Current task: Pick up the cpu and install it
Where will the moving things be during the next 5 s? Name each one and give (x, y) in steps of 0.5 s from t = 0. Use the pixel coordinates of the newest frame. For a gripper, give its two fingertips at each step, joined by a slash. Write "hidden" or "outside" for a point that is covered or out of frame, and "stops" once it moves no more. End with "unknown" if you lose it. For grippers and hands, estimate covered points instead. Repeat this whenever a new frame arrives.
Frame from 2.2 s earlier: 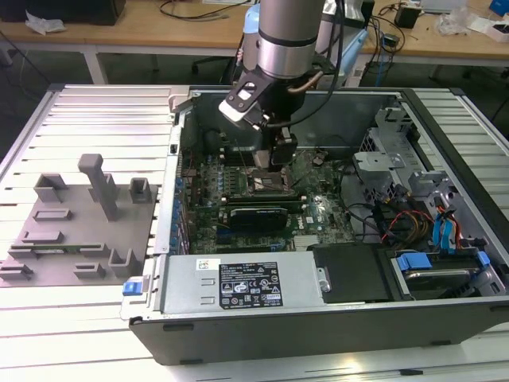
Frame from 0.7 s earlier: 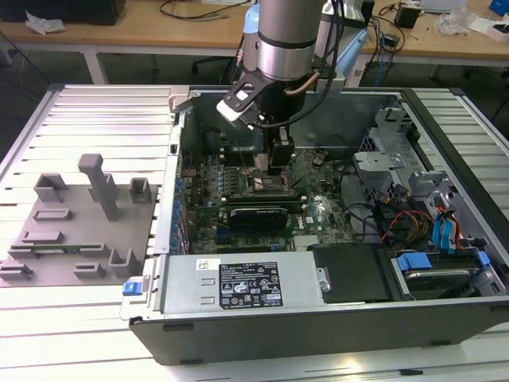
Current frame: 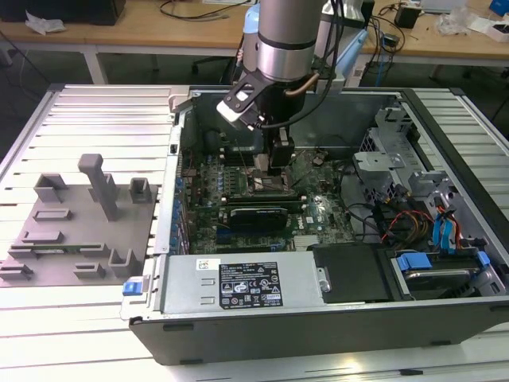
silver square CPU: (266, 162) (266, 163) (266, 165) (266, 166) (266, 167) (266, 168) (266, 170) (266, 171) (266, 173) stops
gripper: (272, 175)/(268, 157) (272, 176)/(268, 158) (272, 176)/(268, 159) (271, 177)/(267, 160) (271, 180)/(267, 163) (271, 181)/(267, 164) (270, 180)/(266, 163) (270, 184)/(266, 167) (269, 184)/(266, 168) stops

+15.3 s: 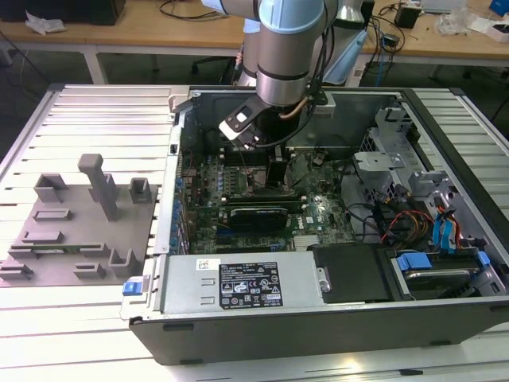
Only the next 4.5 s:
gripper: (271, 188)/(268, 166) (270, 185)/(268, 170) (269, 179)/(269, 177) (269, 178)/(269, 178) (269, 179)/(269, 179) (269, 181)/(269, 180) (269, 180)/(269, 180) (269, 178)/(269, 178) (270, 174)/(270, 174) (270, 169)/(270, 169)

